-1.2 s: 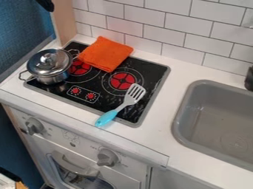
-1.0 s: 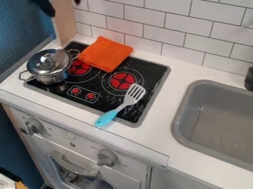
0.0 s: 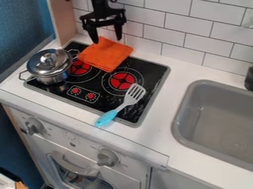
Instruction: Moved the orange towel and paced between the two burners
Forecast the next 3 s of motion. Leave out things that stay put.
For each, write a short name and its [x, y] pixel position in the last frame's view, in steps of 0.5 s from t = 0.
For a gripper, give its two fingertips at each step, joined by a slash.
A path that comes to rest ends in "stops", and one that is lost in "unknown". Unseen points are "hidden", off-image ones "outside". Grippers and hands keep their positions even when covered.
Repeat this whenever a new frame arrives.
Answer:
orange towel: [105, 54] [105, 54] [105, 58] [103, 67] [98, 80] [92, 92] [85, 101]
black robot gripper: [96, 43]/[119, 40] [97, 50]/[120, 48] [98, 57]/[120, 56] [96, 65]/[119, 66] [90, 79]/[113, 80] [84, 89]/[108, 91] [77, 98]/[102, 100]

